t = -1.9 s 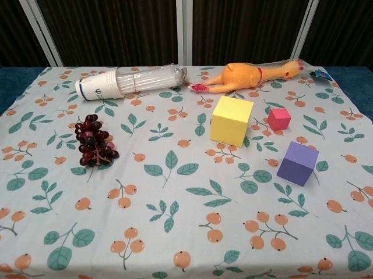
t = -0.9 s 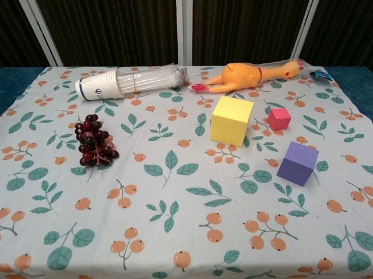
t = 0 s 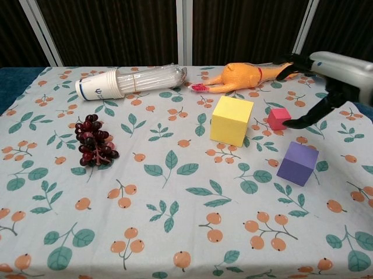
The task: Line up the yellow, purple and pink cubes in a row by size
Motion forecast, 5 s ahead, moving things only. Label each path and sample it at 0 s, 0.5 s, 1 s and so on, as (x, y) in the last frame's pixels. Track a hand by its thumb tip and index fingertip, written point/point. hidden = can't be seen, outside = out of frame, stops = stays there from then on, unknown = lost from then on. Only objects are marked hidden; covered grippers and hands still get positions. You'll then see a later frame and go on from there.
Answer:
yellow cube: (232, 121) (232, 121) (231, 119) (221, 116) (195, 123) (199, 125) stops
purple cube: (298, 163) (298, 163) (298, 163) (298, 163) (298, 163) (298, 163) (298, 163) (298, 163) (298, 163) (298, 144) (268, 120)
right robot hand: (283, 123)/(277, 79) (247, 126)/(248, 92) (234, 124)/(237, 95) (220, 122)/(223, 93) (195, 130)/(194, 100) (209, 131)/(199, 90) (293, 132)/(268, 94) (332, 169)/(288, 130) (318, 170)/(286, 143) (312, 150)/(290, 127) (277, 127)/(266, 103)

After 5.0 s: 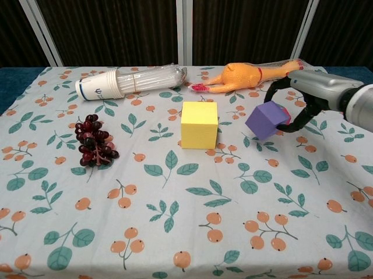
purple cube: (268, 120) (249, 123) (238, 125) (234, 128) (233, 128) (233, 128) (231, 130) (227, 130) stops
right robot hand: (277, 127)/(266, 103) (257, 129)/(250, 106) (248, 130)/(242, 106) (255, 125)/(253, 93) (262, 122)/(259, 83) (252, 123)/(250, 82) (245, 128)/(242, 87) (240, 129)/(237, 87) (258, 119)/(256, 77) (293, 120)/(284, 99) (283, 123)/(276, 108)

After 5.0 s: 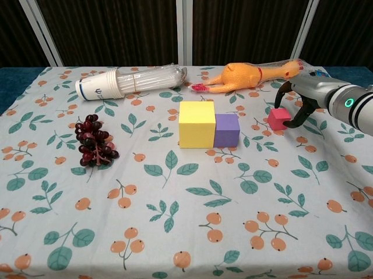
pink cube: (279, 119) (278, 119) (265, 127) (252, 128) (249, 130) (247, 131) (247, 131) (247, 131) (245, 131) (242, 132) (241, 132)
right robot hand: (283, 123)/(276, 108) (280, 124)/(276, 108) (267, 131)/(262, 115) (254, 133)/(251, 116) (250, 135)/(246, 119) (251, 135)/(243, 112) (273, 119)/(266, 91) (257, 135)/(251, 99) (254, 133)/(247, 98) (257, 128)/(249, 93) (303, 111)/(303, 75)

